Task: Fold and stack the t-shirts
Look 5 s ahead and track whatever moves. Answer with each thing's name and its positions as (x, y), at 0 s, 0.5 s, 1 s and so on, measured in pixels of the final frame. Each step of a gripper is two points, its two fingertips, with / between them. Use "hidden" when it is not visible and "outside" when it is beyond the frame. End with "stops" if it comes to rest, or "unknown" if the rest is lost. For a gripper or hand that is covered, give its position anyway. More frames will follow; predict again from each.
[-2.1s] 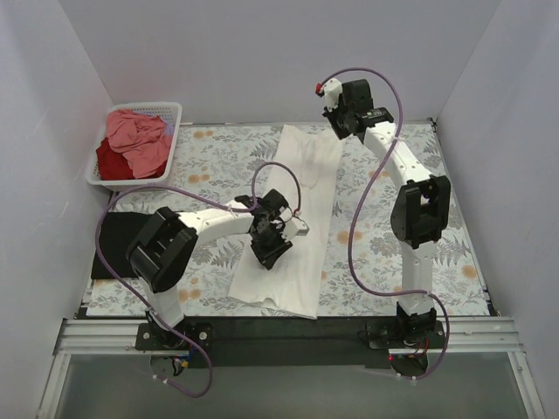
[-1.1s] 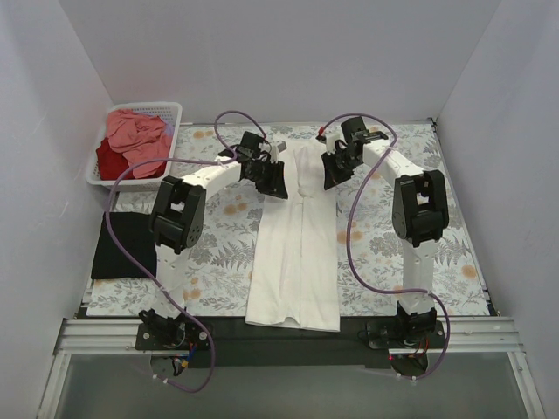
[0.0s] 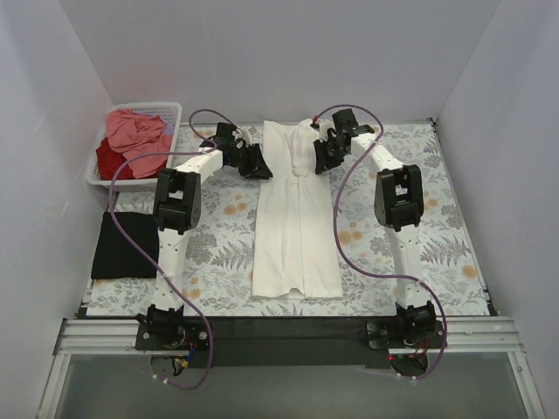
white t-shirt with black print: (297, 212) (297, 212) (297, 212) (297, 212) (297, 212) (297, 212) (297, 212) (296, 209) (295, 201) (295, 189) (295, 181)
robot's left gripper: (268, 178)/(272, 176) (254, 132)/(271, 136) (254, 181)/(266, 210) (271, 286)/(270, 305) (269, 287)/(269, 302) (270, 289)/(270, 300) (270, 291)/(270, 298) (269, 293)/(268, 296) (269, 252)/(269, 254) (271, 200)/(271, 202) (272, 178)/(272, 180)
robot's right gripper: (318, 172)/(319, 171) (325, 126)/(342, 111) (330, 197)/(340, 165) (331, 293)/(328, 277) (331, 297)/(329, 286) (333, 301)/(329, 288) (331, 300)/(328, 291) (329, 286)/(329, 286) (325, 255)/(325, 255) (322, 211)/(322, 211) (320, 183)/(320, 183)

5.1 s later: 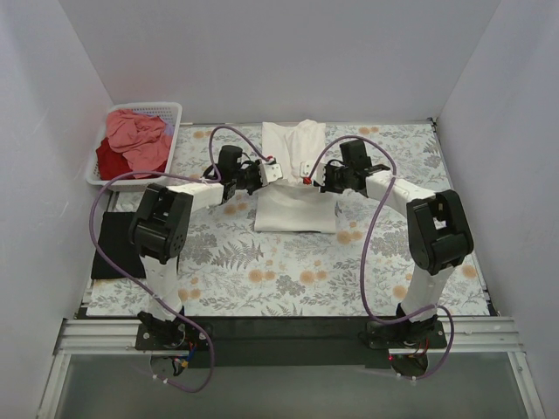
white t-shirt with black print: (295, 179) (295, 179) (295, 179) (295, 179) (295, 179) (294, 168) (294, 170) (292, 201) (289, 220) (287, 229) (285, 255)
robot's left gripper: (271, 178)/(272, 180) (268, 160)/(272, 172) (259, 181)/(263, 191) (264, 220)/(266, 231) (266, 225)/(267, 232) (264, 207)/(265, 209) (264, 198)/(264, 200) (264, 247)/(264, 249) (257, 197)/(258, 199) (258, 204)/(258, 205) (257, 229)/(260, 239)
robot's right gripper: (320, 183)/(320, 183) (319, 178)/(321, 166) (327, 188)/(328, 180) (324, 235)/(324, 226) (325, 231)/(325, 228) (326, 214)/(326, 214) (331, 202)/(331, 202) (332, 240)/(332, 240) (315, 194)/(315, 194) (312, 202)/(312, 202) (320, 247)/(320, 240)

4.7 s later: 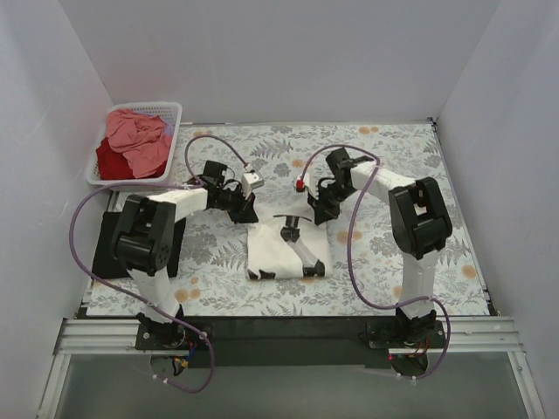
white t-shirt with black print: (287, 243) (284, 264) (284, 264) (284, 264) (284, 264) (284, 264) (285, 262) (284, 258) stops
robot's left gripper: (258, 220)/(258, 221) (261, 227)/(263, 238) (287, 231)/(286, 241) (290, 234)/(289, 242) (290, 242)/(290, 243) (291, 240)/(291, 242) (292, 224)/(292, 226) (292, 216)/(292, 218) (284, 201)/(285, 213) (260, 187)/(264, 195) (260, 207)/(265, 211)
robot's right gripper: (315, 223)/(315, 223) (318, 244)/(319, 236) (302, 223)/(302, 222) (297, 220)/(297, 220) (296, 220)/(296, 220) (290, 235)/(290, 235) (289, 240)/(290, 240) (290, 241)/(290, 241) (297, 225)/(299, 224) (324, 209)/(328, 204) (322, 232)/(328, 226)

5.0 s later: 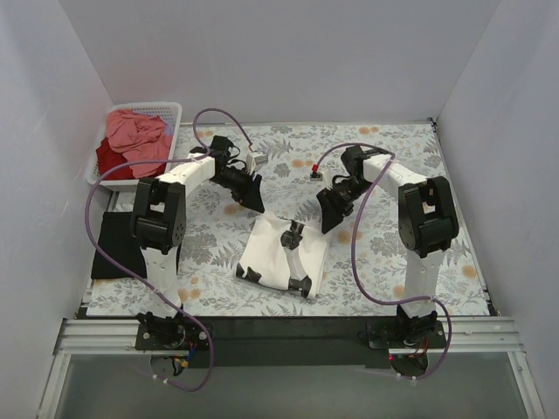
white t-shirt with black print: (284, 257) (284, 257) (284, 257) (284, 257) (287, 250) (293, 235) (302, 213) stops
robot's left gripper: (260, 207)/(265, 211) (259, 212)/(264, 216) (259, 213)/(264, 216) (259, 214)/(263, 218) (260, 216)/(261, 217) (261, 196)/(262, 197) (265, 180)/(269, 181) (271, 178)/(279, 178) (284, 234)/(291, 228) (274, 238)/(280, 230) (233, 191)/(243, 184)
robot's right gripper: (322, 232)/(328, 226) (323, 232)/(326, 228) (324, 237)/(326, 235) (326, 235)/(326, 235) (326, 235)/(326, 235) (340, 223)/(340, 223) (341, 193)/(342, 193) (330, 178)/(342, 169) (311, 236)/(319, 239) (325, 235)/(332, 239) (296, 221)/(303, 211)

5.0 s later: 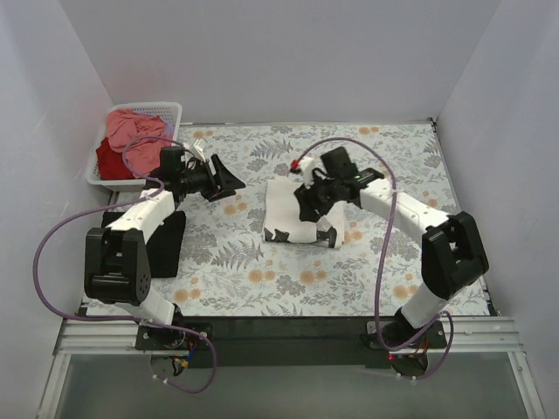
white t-shirt with black print: (304, 211) (304, 211) (304, 211) (303, 211) (299, 216) (298, 216) (292, 221) (275, 236) (237, 241) (194, 239) (173, 221)
robot's left gripper: (236, 192)/(246, 185) (210, 198)/(224, 189) (205, 201)/(218, 190) (216, 212)/(230, 196) (246, 218)/(257, 199) (259, 218)/(269, 198) (264, 222)/(270, 213) (252, 224)/(254, 223) (215, 228)/(218, 228) (176, 218)/(179, 218) (160, 198)/(163, 198)
robot's right gripper: (300, 218)/(308, 209) (265, 239)/(270, 226) (263, 240)/(267, 229) (265, 228)/(265, 228) (263, 226)/(263, 226) (261, 228)/(261, 228) (256, 229)/(256, 229) (246, 240)/(253, 224) (272, 229)/(284, 207) stops

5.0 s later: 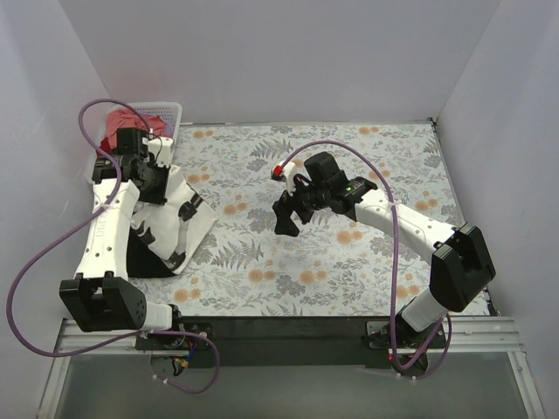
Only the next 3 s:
white t-shirt with black print: (173, 221) (169, 223) (154, 229) (152, 237) (141, 239) stops
robot's left gripper: (163, 202)/(165, 202) (160, 207)/(163, 208) (131, 212)/(134, 213) (119, 227)/(121, 228) (98, 231)/(117, 233) (93, 185)/(122, 192) (213, 164)/(238, 174)
robot's right gripper: (275, 230)/(287, 209) (275, 232)/(287, 211) (276, 232)/(287, 211) (276, 234)/(287, 213) (276, 237)/(288, 216) (284, 231)/(296, 210) (341, 202)/(361, 190)

